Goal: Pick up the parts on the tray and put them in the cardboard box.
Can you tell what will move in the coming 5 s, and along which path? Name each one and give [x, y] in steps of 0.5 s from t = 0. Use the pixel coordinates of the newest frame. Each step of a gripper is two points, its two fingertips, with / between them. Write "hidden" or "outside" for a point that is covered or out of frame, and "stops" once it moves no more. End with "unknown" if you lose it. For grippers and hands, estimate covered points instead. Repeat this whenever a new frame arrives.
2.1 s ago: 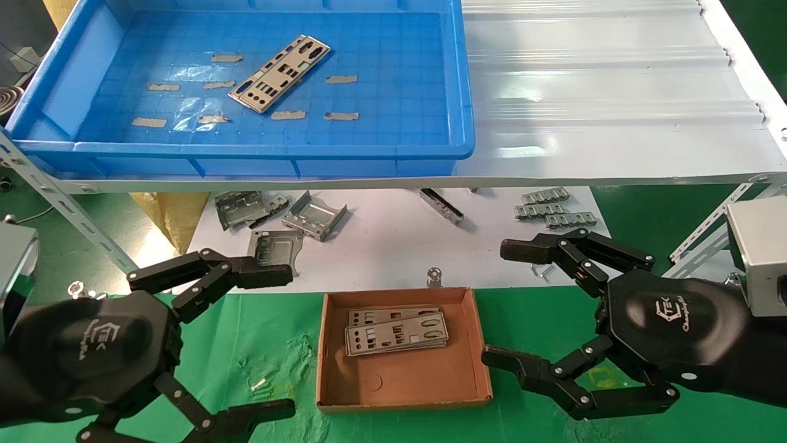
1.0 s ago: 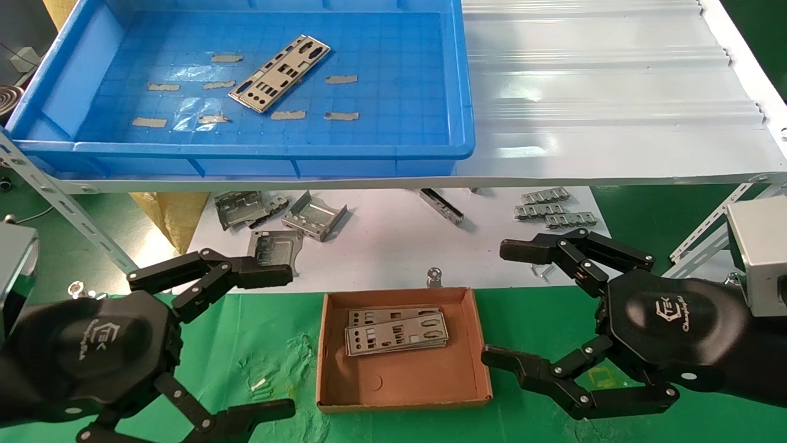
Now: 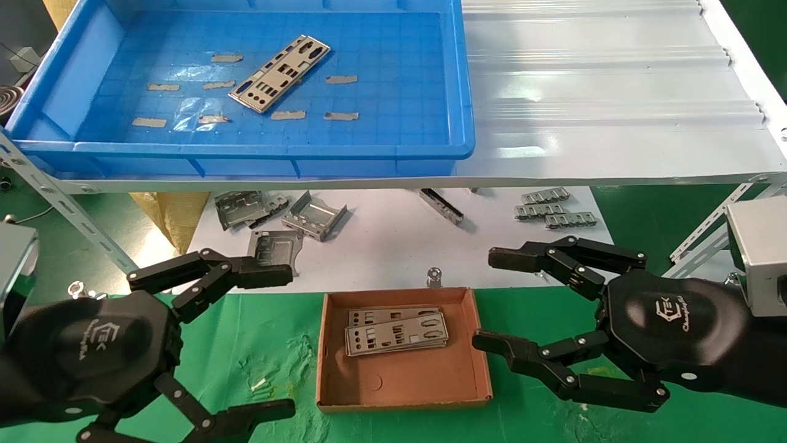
robot's left gripper: [284, 395]/[284, 289] [284, 395]/[284, 289] [285, 382]/[283, 277] [317, 175]/[294, 105] [331, 61]/[295, 24] [325, 73]/[287, 43] [329, 77]/[292, 47] [329, 77]/[297, 50] [318, 70]/[301, 56] [312, 62]/[307, 58] [314, 53]/[311, 51]
robot's right gripper: [480, 334]/[489, 255] [475, 321]/[482, 264] [472, 300]/[475, 280] [472, 292]/[473, 287] stops

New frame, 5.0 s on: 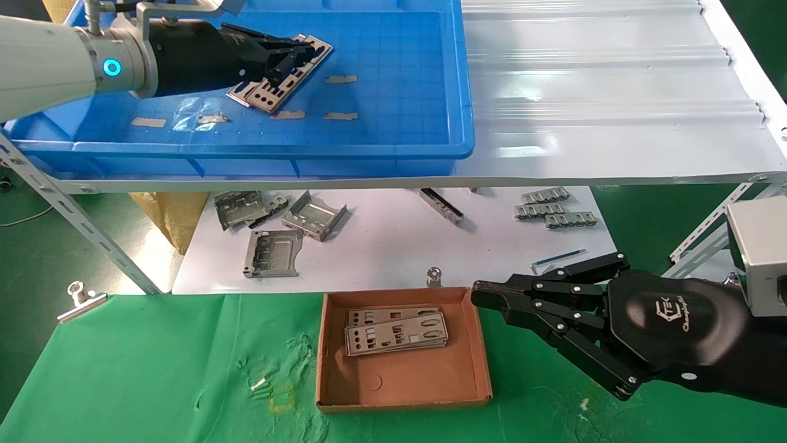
metal I/O shield plate: [285, 75] [285, 75] [285, 75] [288, 77] [289, 77] [288, 54] [305, 84] [359, 234] [398, 346] [391, 329] [391, 356]
robot's left gripper: [314, 53]/[311, 51] [313, 57]/[304, 47] [320, 72]/[295, 48] [323, 77]/[294, 50] [319, 76]/[299, 57] [314, 46]/[299, 33] [355, 35]/[343, 16] [386, 231]/[385, 205] [396, 340]/[396, 318] [400, 345]/[400, 325] [411, 351]/[410, 321]
robot's right gripper: [472, 292]/[473, 287] [472, 298]/[474, 282] [474, 320]/[482, 265] [484, 342]/[494, 250] [489, 351]/[500, 245] stops

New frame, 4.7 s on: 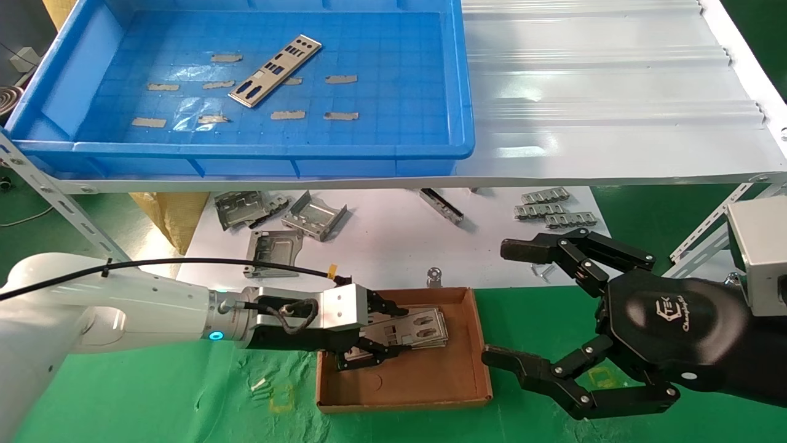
metal I/O shield plate: [391, 330] [391, 374] stops
robot's left gripper: [405, 346]/[404, 324] [416, 354]/[413, 315] [411, 354]/[402, 296] [388, 339]/[377, 275] [355, 327]/[343, 259] [319, 337]/[310, 258] [289, 384]/[287, 282] [282, 404]/[283, 293] [284, 398]/[284, 289] stops

